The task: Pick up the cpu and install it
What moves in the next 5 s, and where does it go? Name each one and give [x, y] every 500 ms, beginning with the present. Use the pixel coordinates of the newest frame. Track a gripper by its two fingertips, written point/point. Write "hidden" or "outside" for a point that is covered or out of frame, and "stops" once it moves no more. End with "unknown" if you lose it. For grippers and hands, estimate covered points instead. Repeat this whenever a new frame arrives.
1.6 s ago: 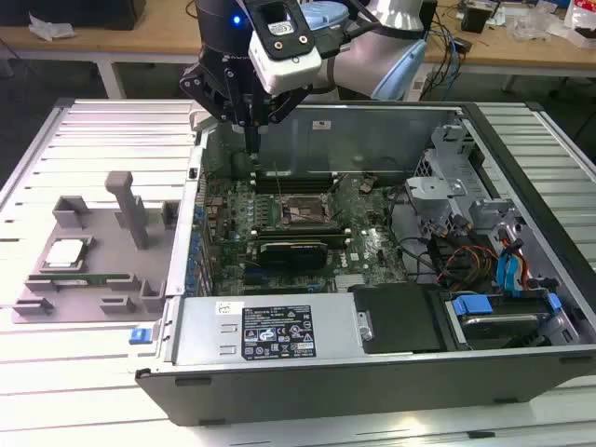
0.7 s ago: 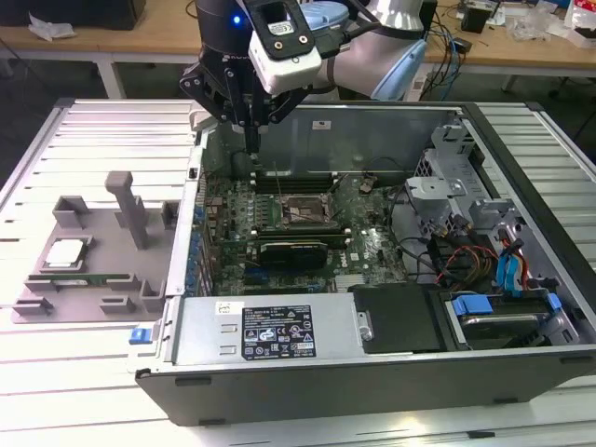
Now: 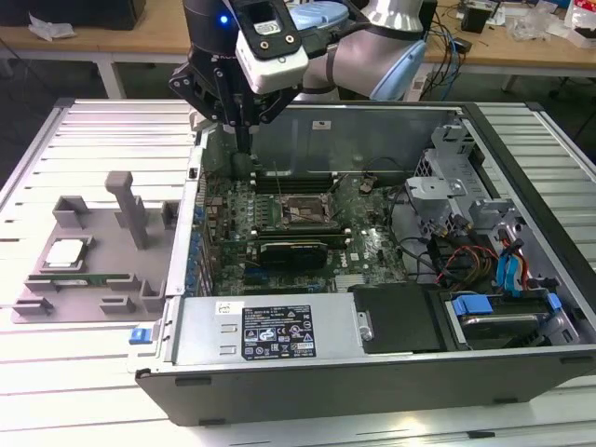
gripper: [251, 154]/[251, 154] [241, 154]/[240, 154] [232, 154]/[232, 154] [224, 154]/[223, 154] [216, 154]/[216, 154] [210, 154]/[209, 154] [202, 154]/[202, 154] [196, 154]/[195, 154] [188, 154]/[188, 154] [179, 153]/[179, 153] [170, 153]/[169, 153]

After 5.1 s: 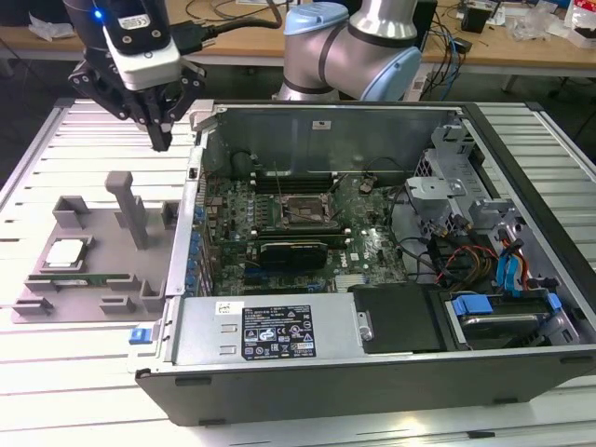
gripper: [167, 153]/[167, 153] [161, 152]/[160, 152] [154, 152]/[153, 152] [147, 152]/[147, 152] [141, 151]/[140, 151] [133, 151]/[132, 151] [124, 152]/[124, 152] [115, 152]/[114, 152] [105, 153]/[105, 153] [96, 154]/[96, 154] [90, 154]/[90, 154]

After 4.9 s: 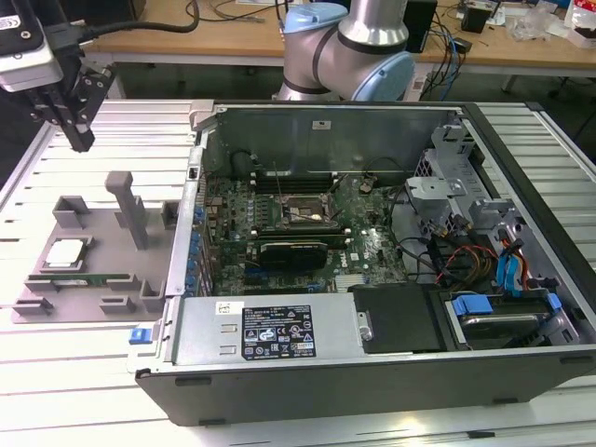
gripper: [92, 154]/[91, 154] [82, 154]/[81, 154] [80, 155]/[79, 155] [79, 158]/[78, 158] [79, 163]/[79, 163] [80, 167]/[80, 167] [82, 172]/[81, 172] [82, 175]/[81, 175] [82, 178]/[81, 178] [81, 183]/[80, 183] [78, 188]/[78, 188]

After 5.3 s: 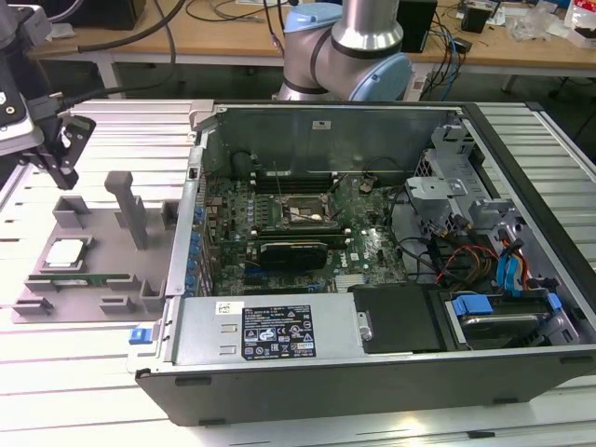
gripper: [76, 190]/[75, 190] [71, 195]/[71, 195] [67, 197]/[66, 197] [66, 197]/[66, 197] [66, 197]/[66, 197] [65, 198]/[65, 198] [65, 199]/[64, 199] [63, 201]/[63, 201] [61, 203]/[60, 203] [58, 204]/[57, 204] [55, 206]/[54, 206]

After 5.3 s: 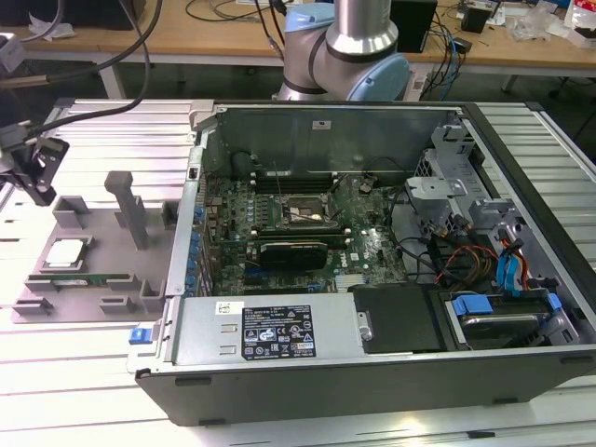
gripper: [53, 206]/[53, 206] [52, 207]/[51, 207] [49, 209]/[49, 209] [49, 212]/[49, 212] [50, 216]/[50, 216] [50, 218]/[49, 218] [50, 220]/[49, 220] [49, 221]/[49, 221] stops

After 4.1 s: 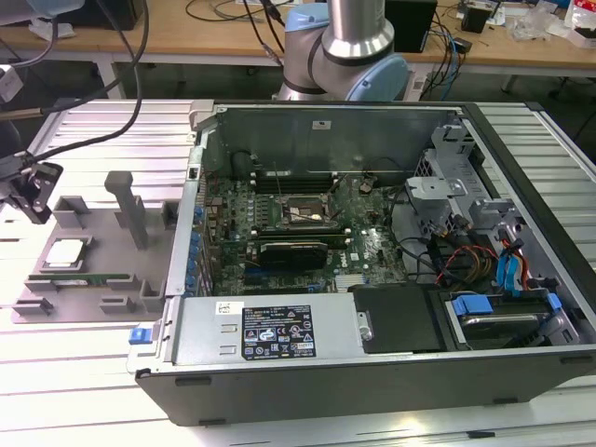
gripper: [49, 224]/[48, 224] [48, 225]/[48, 225] [47, 226]/[46, 226] [49, 231]/[49, 231] [58, 242]/[58, 242] [63, 246]/[63, 246] [67, 248]/[67, 248] [69, 249]/[65, 249] [81, 248]/[53, 248] [85, 250]/[51, 250] [86, 253]/[52, 253]

